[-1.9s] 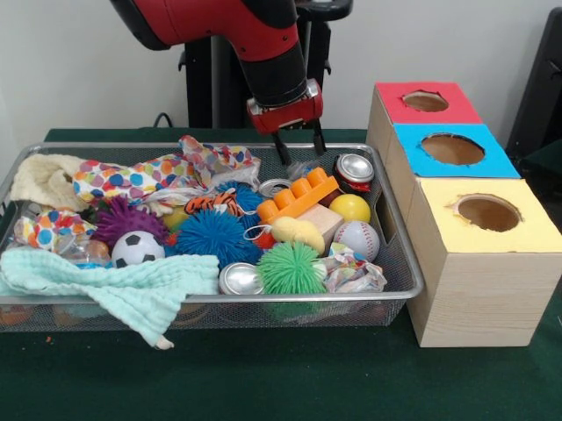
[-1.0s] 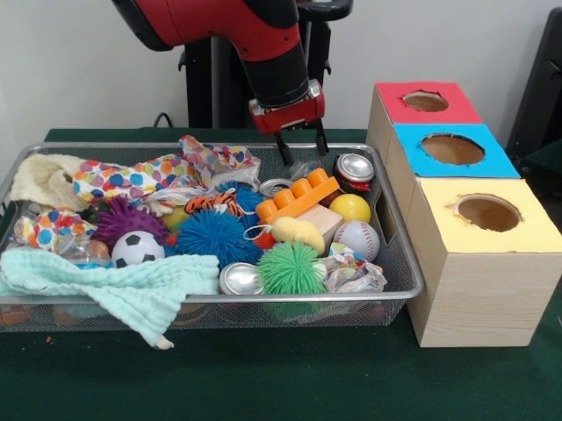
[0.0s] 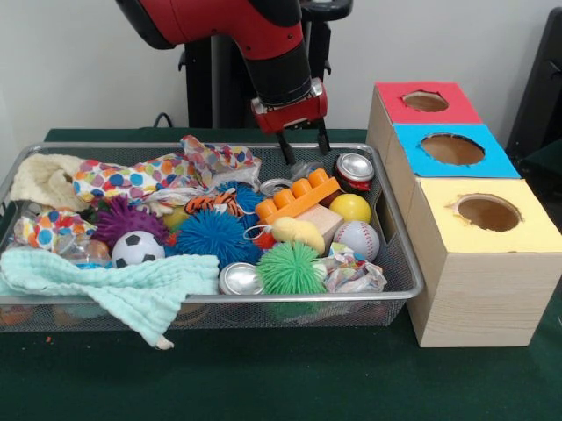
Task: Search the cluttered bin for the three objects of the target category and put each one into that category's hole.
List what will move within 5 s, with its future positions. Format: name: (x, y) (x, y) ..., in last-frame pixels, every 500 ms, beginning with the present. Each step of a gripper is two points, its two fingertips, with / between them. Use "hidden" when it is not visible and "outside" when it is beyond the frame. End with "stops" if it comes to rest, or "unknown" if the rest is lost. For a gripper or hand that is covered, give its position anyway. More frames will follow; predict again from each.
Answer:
gripper: (320, 155)/(295, 164) (322, 153)/(297, 162) (325, 150)/(300, 159) (327, 150)/(302, 159) stops

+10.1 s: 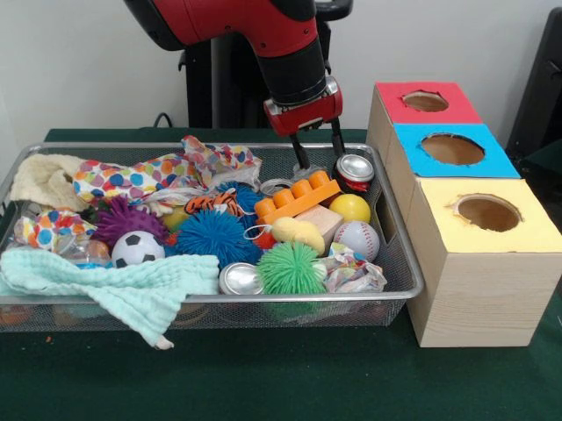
gripper: (335, 157)/(310, 168) (334, 157)/(309, 168) (333, 157)/(307, 167) (329, 157)/(303, 167) (326, 157)/(300, 166) (326, 157)/(300, 166) (330, 157)/(304, 166) (339, 157)/(314, 167) (337, 157)/(312, 167) (331, 156)/(306, 165) (325, 155)/(299, 164)

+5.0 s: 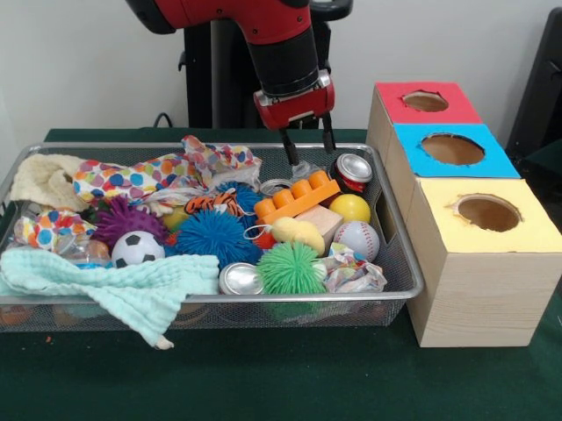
gripper: (325, 155)/(299, 164) (325, 155)/(299, 164) (331, 155)/(306, 165) (330, 155)/(306, 165) (328, 155)/(303, 165) (326, 155)/(302, 165) (326, 155)/(302, 165) (329, 157)/(305, 167) (330, 162)/(306, 173) (328, 164)/(304, 174) (315, 175)/(314, 175)

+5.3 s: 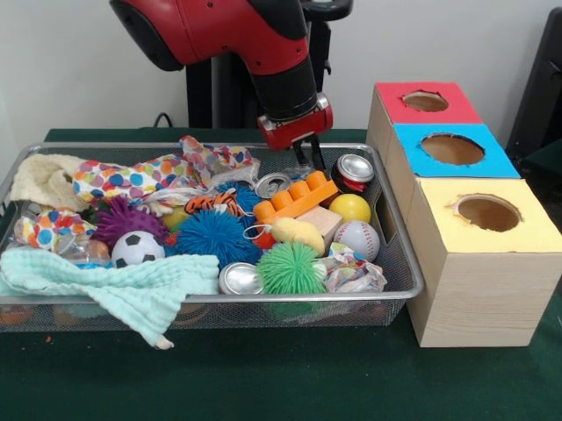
crushed clear plastic bottle: (300, 180) (297, 169) (291, 145) (297, 120) (340, 100) (415, 80) (456, 76) (464, 81) (457, 86) (460, 89) (471, 91)
gripper: (314, 175)/(313, 176) (311, 172)/(310, 173) (298, 144)/(297, 144) (305, 118)/(304, 119) (354, 96)/(353, 96) (427, 74)/(426, 75) (474, 69)/(473, 70) (478, 76)/(477, 77) (471, 79)/(470, 80) (474, 82)/(473, 82) (486, 83)/(485, 84)

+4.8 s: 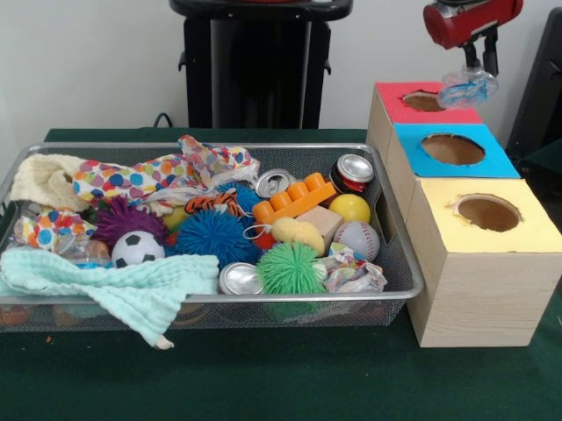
crushed clear plastic bottle: (467, 89) (476, 95) (474, 106) (453, 125) (455, 133) (454, 145) hidden hidden hidden hidden hidden
gripper: (482, 82)/(481, 83) (491, 87)/(490, 88) (488, 102)/(487, 103) (470, 117)/(470, 117) (470, 129)/(469, 130) (474, 133)/(469, 135) (482, 128)/(456, 140) (483, 121)/(455, 133) (463, 105)/(434, 116) (420, 101)/(389, 111) (380, 115)/(346, 124)

